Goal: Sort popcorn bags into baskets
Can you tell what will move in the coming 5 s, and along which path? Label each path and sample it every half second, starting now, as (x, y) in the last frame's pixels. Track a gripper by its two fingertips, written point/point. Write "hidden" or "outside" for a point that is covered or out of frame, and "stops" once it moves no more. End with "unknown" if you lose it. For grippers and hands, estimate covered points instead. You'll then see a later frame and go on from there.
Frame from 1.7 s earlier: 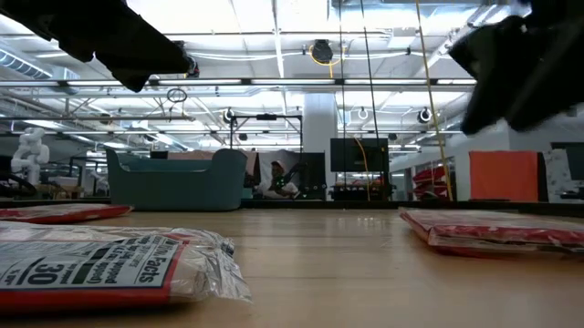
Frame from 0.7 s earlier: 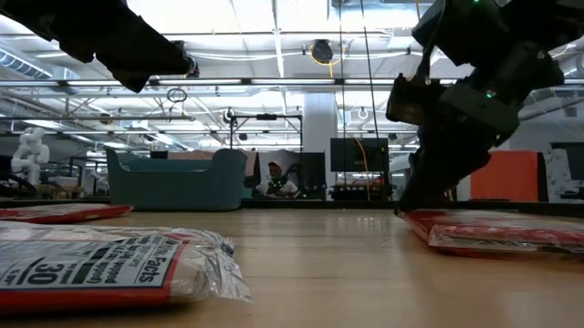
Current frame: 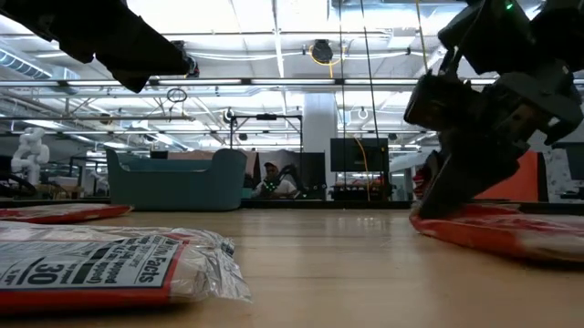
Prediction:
red popcorn bag: (520, 234) (418, 188) (336, 151) (335, 152) (337, 159) (342, 159) (292, 130) (242, 100) (201, 78) (192, 98) (168, 141)
robot's left gripper: (187, 67)/(180, 57) (192, 55)/(186, 43) (240, 77)/(240, 48) (291, 89)/(299, 53) (334, 134)/(347, 109) (336, 132)/(338, 127) (328, 121)/(328, 117) (262, 80)/(261, 77) (201, 61)/(200, 60) (195, 87)/(194, 88) (174, 130)/(172, 130)
robot's right gripper: (424, 216)/(423, 216) (348, 128)/(348, 128) (338, 77)/(338, 77) (339, 77)/(339, 77) (340, 88)/(340, 88) (339, 88)/(339, 88) (342, 68)/(347, 76) (346, 54)/(358, 62) (341, 79)/(354, 81) (334, 84)/(344, 86) (335, 93)/(345, 94)

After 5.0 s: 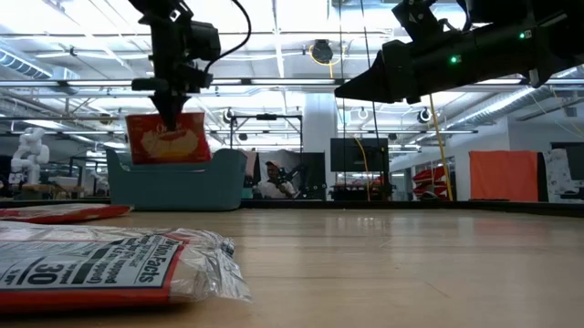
red popcorn bag: (168, 141) (170, 145) (172, 149) (173, 158) (172, 169) (172, 169) (172, 167) (176, 159) (175, 158) (171, 171) (170, 172)
robot's left gripper: (174, 130)/(172, 130) (171, 134)/(169, 133) (177, 140)/(175, 141) (190, 135)/(184, 140) (191, 134)/(188, 138) (181, 159)/(178, 165) (181, 164)/(179, 170) (185, 150)/(184, 152) (185, 149)/(184, 153) (177, 170)/(174, 175) (181, 157)/(182, 168)

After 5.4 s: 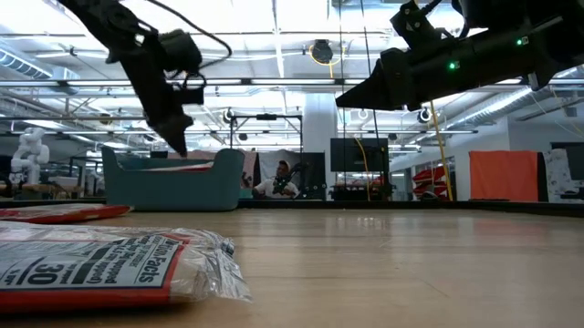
red popcorn bag: (96, 266) (96, 266) (96, 266) (96, 266) (96, 266) (96, 266) (87, 261) (77, 256) (74, 253) (73, 248) (69, 193)
robot's left gripper: (183, 153)/(186, 156) (184, 171)/(185, 173) (187, 115)/(189, 115) (179, 88)/(176, 85) (118, 92)/(113, 88) (102, 93)/(96, 88) (109, 82)/(102, 78) stops
robot's right gripper: (336, 102)/(347, 103) (336, 103)/(347, 103) (331, 96)/(337, 102) (337, 66)/(332, 90) (229, 78)/(239, 108) (203, 111)/(212, 152) (200, 253)/(220, 239) (236, 242)/(259, 224) (206, 255)/(222, 244) (223, 264)/(227, 259) (186, 164)/(186, 164)

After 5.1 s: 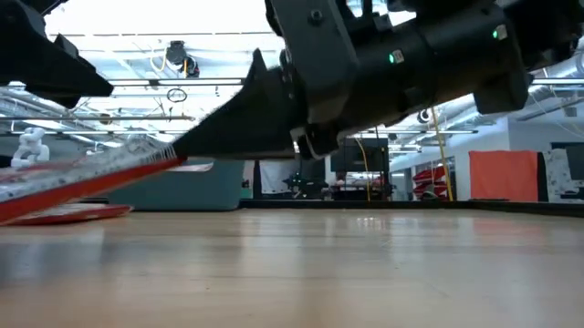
red popcorn bag: (68, 179) (66, 164) (88, 156) (120, 142) (176, 107) (175, 104) (165, 113) (160, 60) (178, 13) (215, 1) (214, 7)
robot's left gripper: (110, 88)/(102, 82) (130, 120)/(108, 97) (120, 131)/(85, 99) (123, 92)/(115, 85) (151, 47)/(149, 46) (146, 42)/(144, 41) (146, 9)/outside outside (109, 53)/(42, 2) outside (193, 22)/outside
robot's right gripper: (185, 149)/(185, 149) (187, 113)/(187, 113) (192, 40)/(192, 40) (195, 45)/(195, 45) (245, 31)/(256, 42) (202, 80)/(225, 93) (200, 72)/(201, 73) (217, 30)/(217, 29) outside outside outside

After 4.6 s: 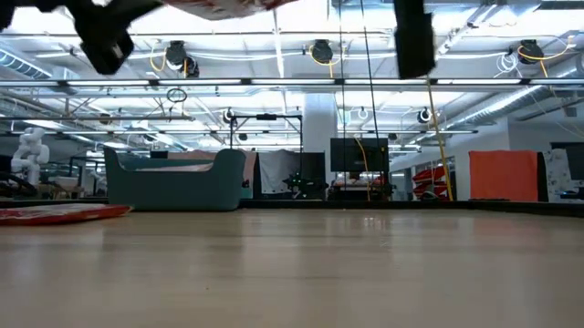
red popcorn bag: (224, 0) (212, 9) (200, 18) (196, 25) (204, 30) (206, 36) (194, 69) (182, 123) (168, 131) (165, 143) (169, 146)
robot's left gripper: outside (196, 23)/outside (206, 15)/outside (210, 9)/outside (205, 7)/(202, 0) (204, 31)/(204, 29) (195, 67)/(194, 67) (182, 119)/(181, 120) (170, 124)/(168, 124) (164, 138)/(163, 138) (171, 140)/(170, 141)
robot's right gripper: outside outside (238, 9)/(238, 9) (240, 35)/(237, 5) (234, 38)/outside (253, 79)/(274, 65) (252, 90)/(270, 78) (250, 94)/(269, 83) (258, 109)/(276, 97) stops

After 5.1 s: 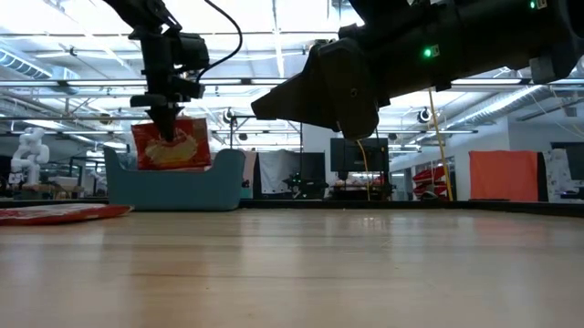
red popcorn bag: (171, 146) (170, 147) (170, 166) stops
robot's left gripper: (171, 140)/(170, 141) (170, 140)/(167, 141) (183, 134)/(180, 139) (181, 147)/(181, 148) (188, 169)/(188, 169) (182, 167)/(182, 168) (181, 152)/(181, 153) (171, 129)/(172, 129) (122, 146)/(122, 145) (99, 171)/(99, 170) (71, 205)/(73, 206)
robot's right gripper: (258, 107)/(276, 96) (258, 107)/(275, 96) (257, 107)/(275, 96) (257, 107)/(275, 96) (257, 106)/(276, 97) (257, 107)/(276, 97) (257, 107)/(276, 97) (257, 106)/(276, 97) (248, 100)/(267, 96) (240, 96)/(258, 95) (240, 97)/(259, 96)

